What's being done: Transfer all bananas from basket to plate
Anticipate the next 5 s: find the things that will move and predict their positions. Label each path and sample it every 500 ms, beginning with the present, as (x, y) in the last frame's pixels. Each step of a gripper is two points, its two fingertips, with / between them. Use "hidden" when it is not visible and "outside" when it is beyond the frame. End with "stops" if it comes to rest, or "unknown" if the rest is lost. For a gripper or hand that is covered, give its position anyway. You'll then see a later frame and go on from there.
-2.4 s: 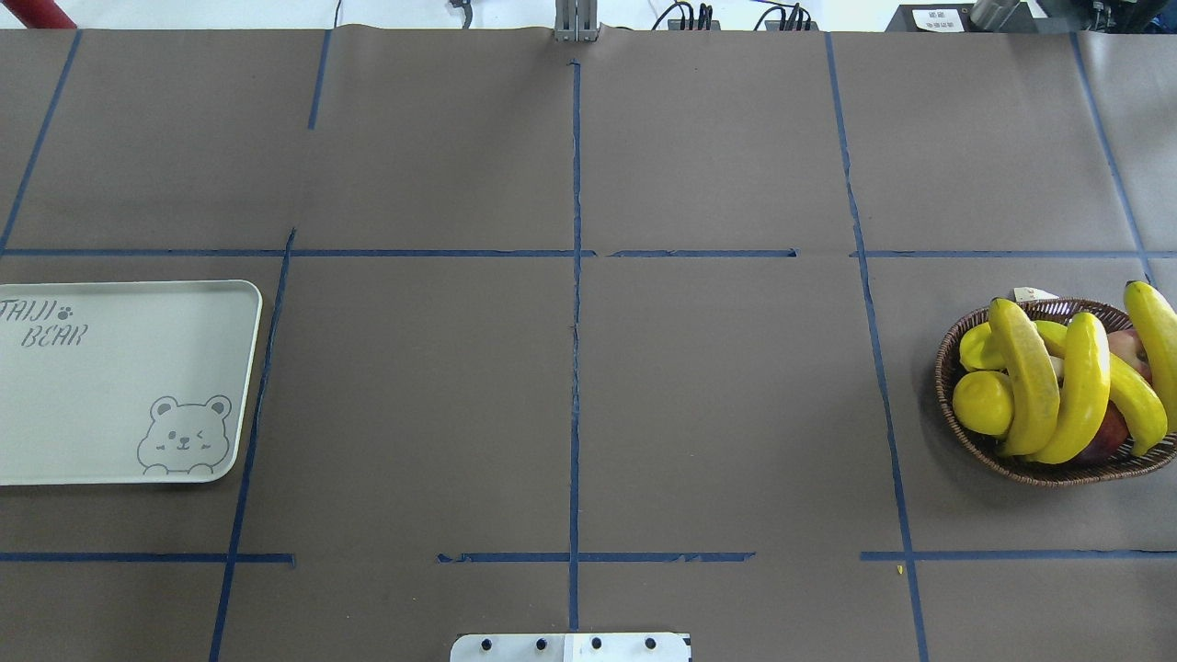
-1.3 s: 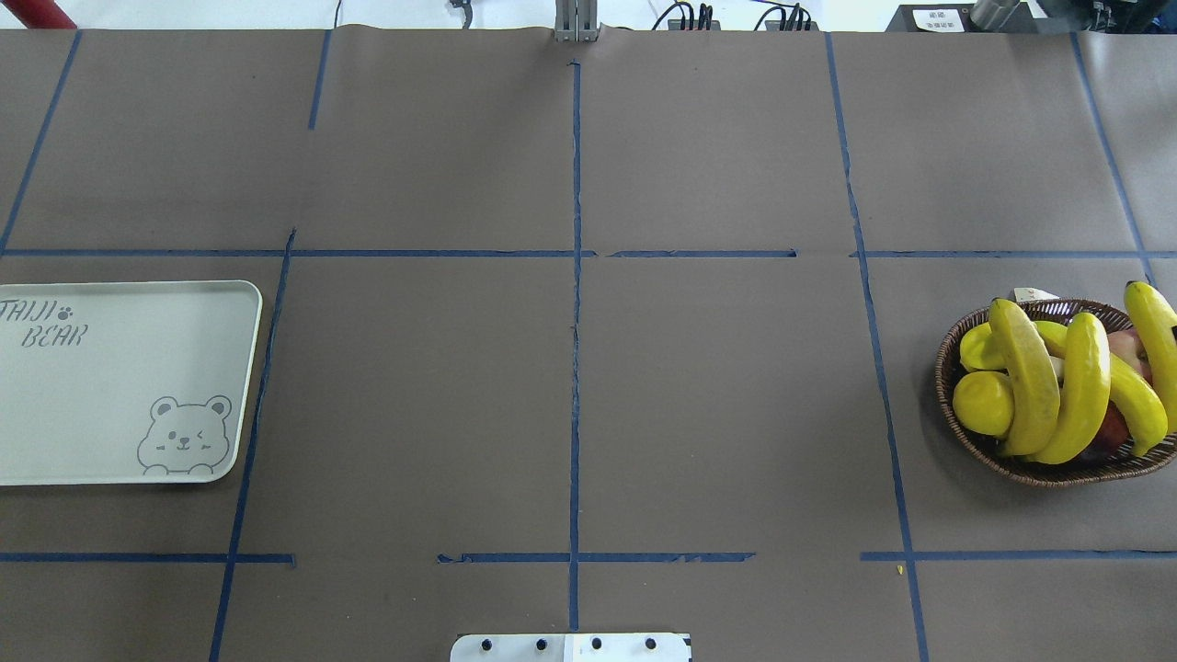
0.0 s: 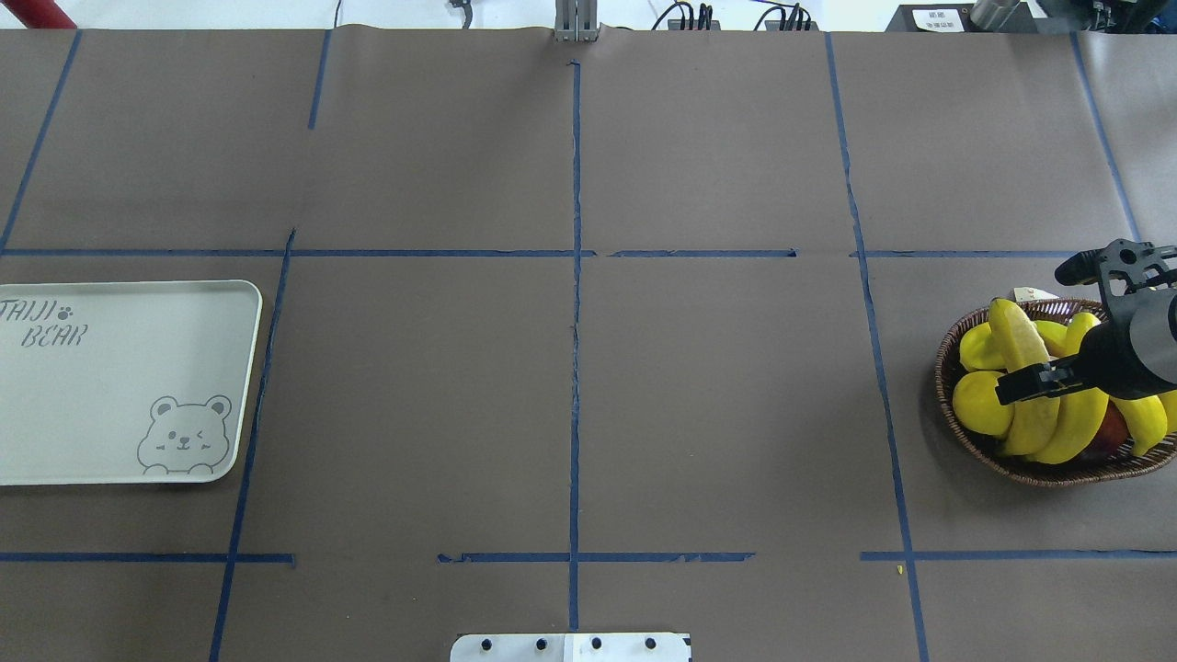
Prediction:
dull yellow banana: (1028, 377) (1028, 377) (1021, 372) (1021, 361) (960, 334) (708, 306) (611, 324) (516, 343) (488, 348) (484, 348) (478, 347)
robot's left gripper: outside outside outside outside outside outside (33, 200)/(89, 195) (260, 230)/(316, 215) (403, 278)/(464, 257) (457, 319)/(517, 301) (472, 337)/(526, 322)
robot's right gripper: (1003, 397)/(1069, 385) (1002, 403)/(1061, 391) (1011, 402)/(1042, 395) (1010, 383)/(1040, 378) (899, 334)/(927, 333) (691, 328)/(721, 331) (540, 364)/(569, 370) (481, 373)/(510, 379) (469, 374)/(498, 380) stops

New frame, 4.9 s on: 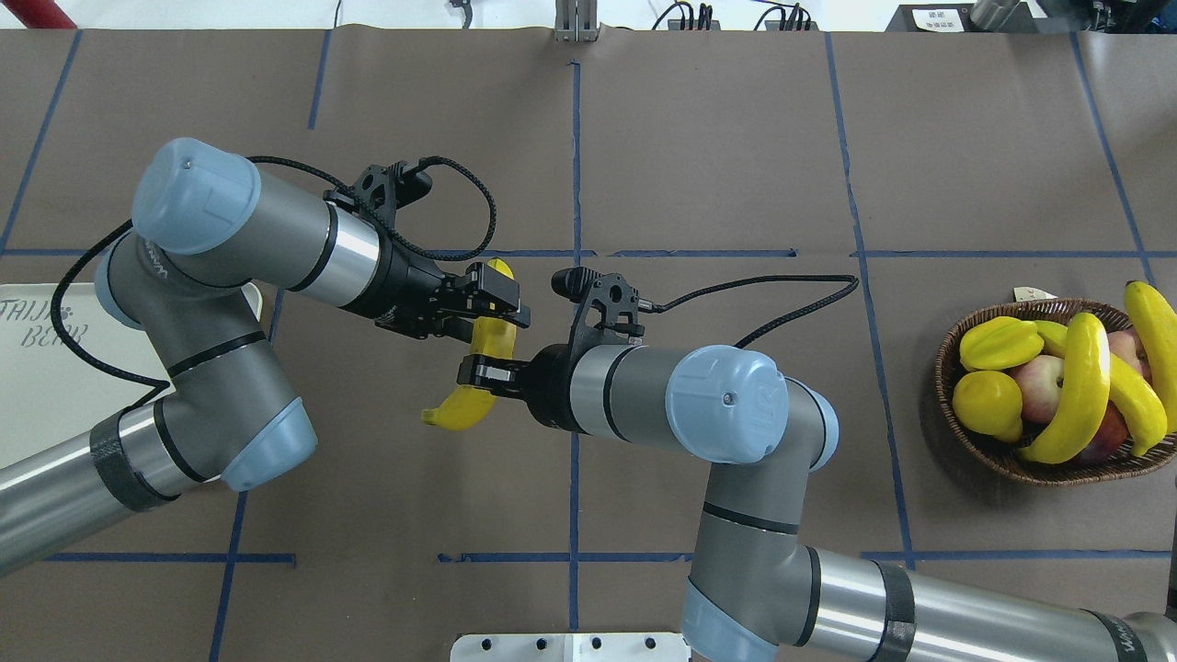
dull yellow banana: (484, 348) (460, 344) (437, 340) (331, 328) (150, 313) (46, 349) (33, 352) (23, 354) (12, 357) stops
robot's left gripper: (472, 335)/(527, 319) (492, 336)/(514, 330) (477, 327)/(497, 320) (344, 292)/(364, 283) (157, 282)/(178, 272) (41, 322)/(66, 313) outside/(24, 329) outside/(21, 312) outside/(21, 285) outside/(29, 275) outside/(30, 274)
robot's right gripper: (464, 373)/(492, 379) (465, 373)/(496, 379) (457, 360)/(527, 376) (516, 322)/(588, 343) (629, 295)/(703, 309) (728, 283)/(803, 282) (746, 278)/(821, 275) (773, 285)/(851, 283) (900, 331)/(986, 325) (1018, 366)/(1107, 369) (1050, 367)/(1133, 385)

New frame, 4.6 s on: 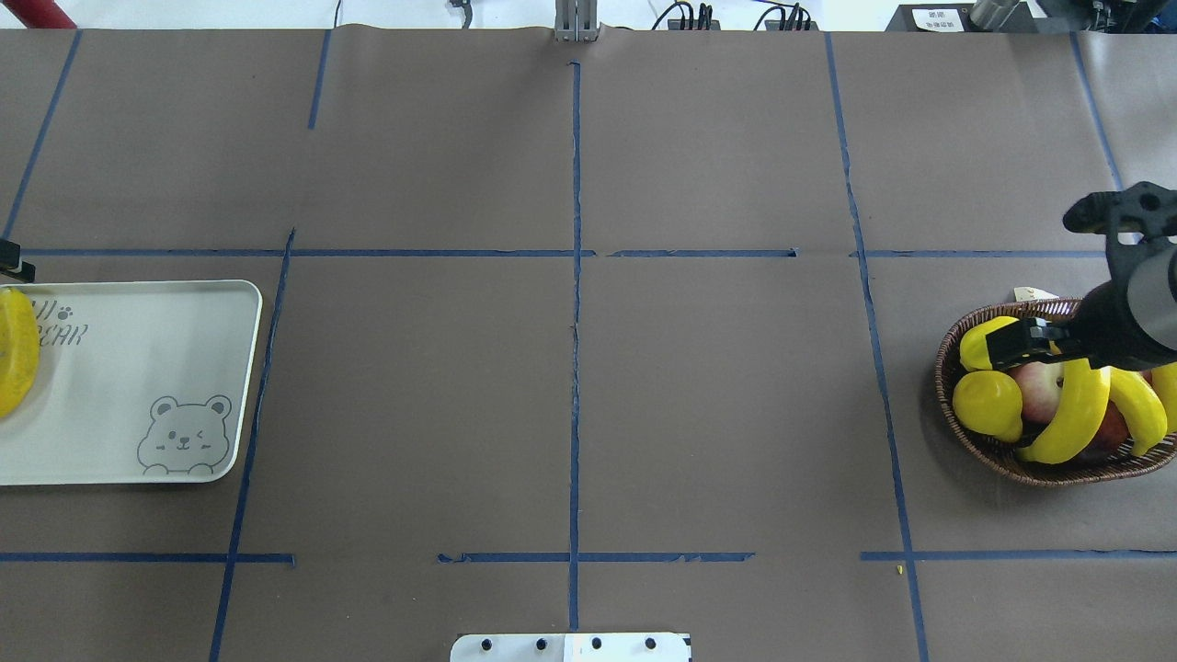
curved yellow banana: (1080, 392) (1080, 392) (1080, 392) (1080, 392) (1075, 390) (1067, 384) (983, 361) (799, 319) (639, 324) (572, 329) (552, 333)
robot's left gripper: outside/(29, 275) outside/(30, 273) outside/(30, 273) outside/(30, 273) outside/(30, 273) outside/(31, 273) outside/(43, 264) (75, 237)/(135, 222) (299, 246)/(356, 214) (418, 247)/(478, 210) (496, 287)/(559, 253)
robot's right gripper: (1028, 366)/(1115, 373) (1055, 375)/(1138, 393) (1063, 409)/(1145, 422) (1051, 416)/(1125, 426) (1054, 416)/(1092, 421) (1052, 413)/(1090, 420) (962, 371)/(996, 378) (785, 330)/(816, 340) (615, 348)/(647, 359) (544, 357)/(578, 366) (522, 361)/(556, 370)

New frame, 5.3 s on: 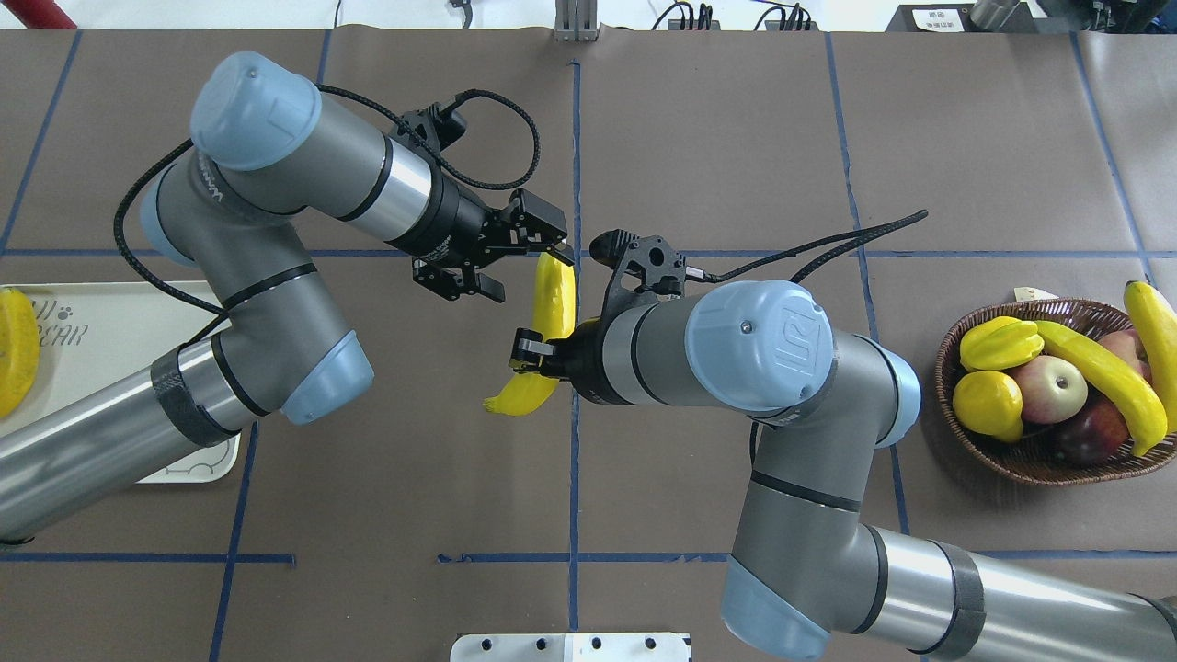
curved yellow banana: (546, 336) (546, 337) (546, 339) (541, 341) (477, 320) (334, 283) (200, 292) (131, 323) (71, 347) stops
robot's left gripper: (513, 304)/(577, 271) (521, 313)/(583, 282) (544, 310)/(575, 295) (544, 309)/(571, 295) (498, 294)/(524, 280) (343, 240)/(366, 223) (172, 264)/(194, 245) (78, 308)/(101, 289) (47, 315)/(69, 295) (1, 309)/(44, 278) (5, 290)/(62, 245)
robot's right gripper: (520, 363)/(554, 372) (520, 364)/(554, 373) (521, 364)/(555, 372) (509, 357)/(564, 371) (525, 322)/(599, 344) (601, 285)/(675, 309) (736, 273)/(816, 278) (803, 266)/(886, 263) (805, 267)/(889, 263) (810, 264)/(894, 261) (888, 270)/(975, 260)

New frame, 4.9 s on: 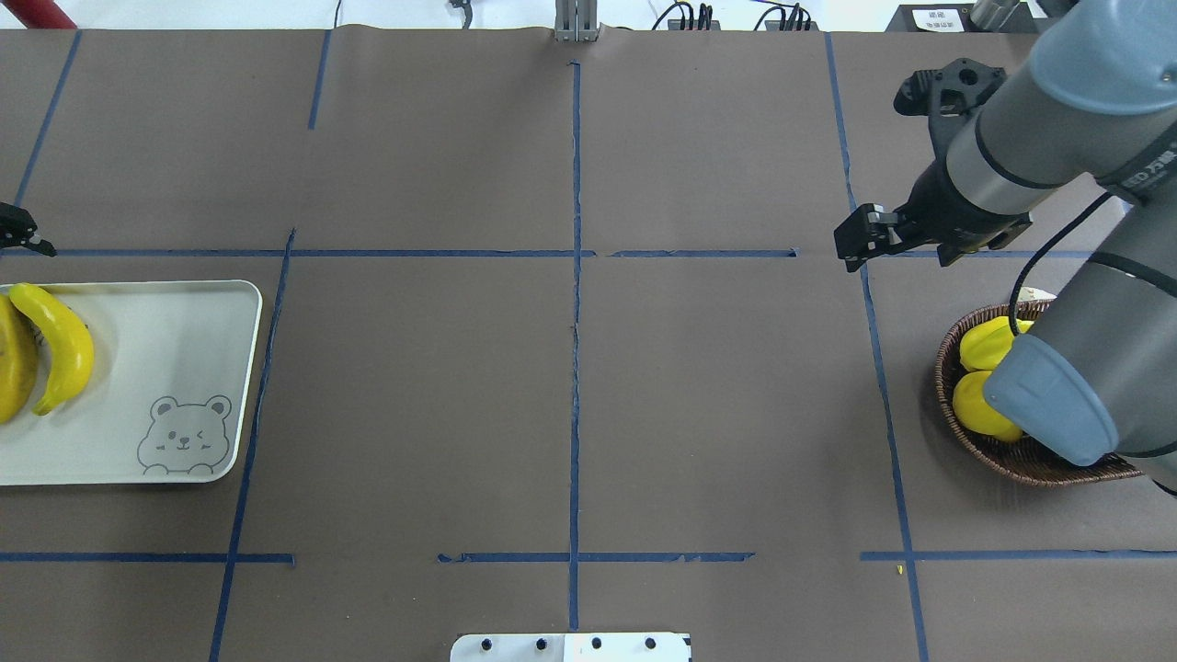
bright yellow banana: hidden (1113, 379) (1113, 379) (1113, 379) (1113, 379) (1113, 379) (1113, 379) (1109, 378) (1108, 363) (1116, 342) (997, 298)
robot's left gripper: outside/(49, 254) (50, 280)/(109, 247) (59, 276)/(119, 251) (59, 277)/(118, 252) (59, 277)/(118, 252) (58, 278)/(118, 253) (58, 278)/(117, 253) (58, 278)/(117, 253) (59, 277)/(119, 252) (70, 272)/(129, 248) (109, 247)/(166, 223)
robot's right gripper: (855, 264)/(941, 258) (1004, 316)/(1094, 297) (1076, 370)/(1157, 348) (1091, 388)/(1157, 363) (1096, 392)/(1151, 364) (1100, 394)/(1148, 368) (1106, 397)/(1140, 379) (1105, 400)/(1131, 386) (1108, 385)/(1133, 372) (1090, 343)/(1115, 333) (957, 287)/(982, 285)

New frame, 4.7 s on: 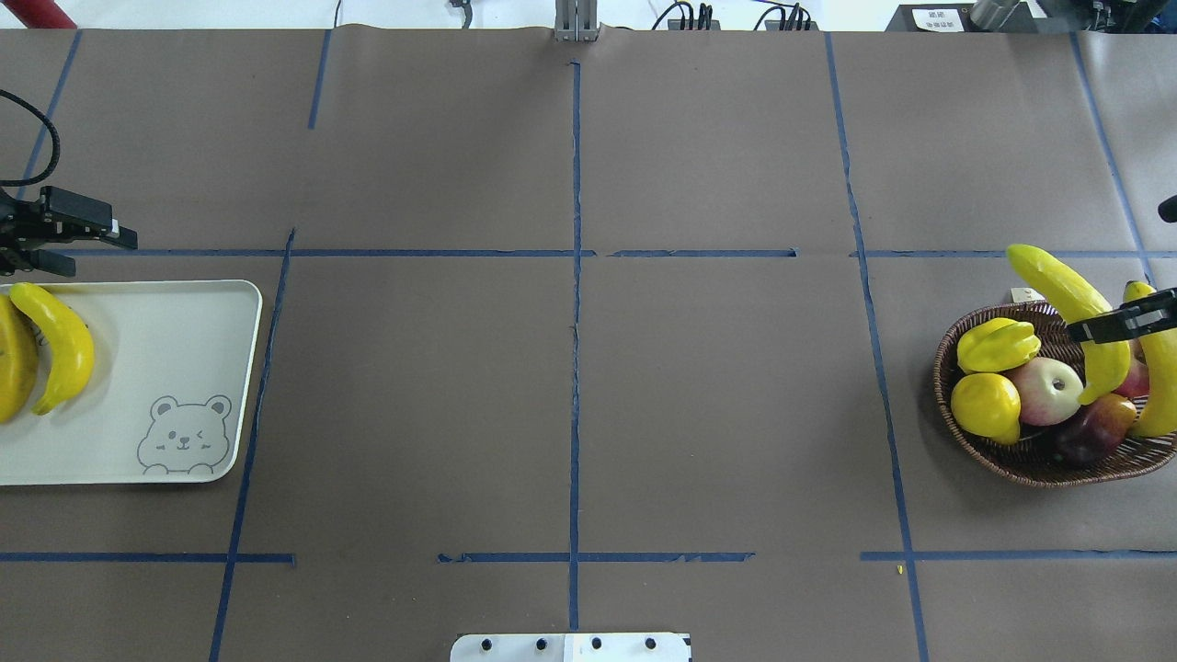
bright yellow banana: (1085, 314) (918, 283) (706, 293) (618, 305) (583, 327) (577, 331) (577, 331) (576, 339) (546, 334) (457, 306) (303, 312)
robot's left gripper: (86, 260)/(144, 236) (154, 233)/(210, 206) (292, 232)/(347, 193) (414, 263)/(470, 215) (487, 290)/(543, 237) (527, 308)/(582, 253) (556, 326)/(609, 274) (580, 317)/(603, 295) (568, 308)/(590, 286) (468, 285)/(488, 264) (288, 271)/(312, 256)
robot's right gripper: (1041, 309)/(1066, 303) (859, 281)/(884, 283) (674, 295)/(702, 301) (590, 315)/(617, 323) (563, 339)/(590, 346) (560, 341)/(587, 348) (560, 341)/(587, 348) (551, 337)/(583, 345) (551, 314)/(618, 333) (628, 275)/(698, 297) (730, 259)/(808, 268)

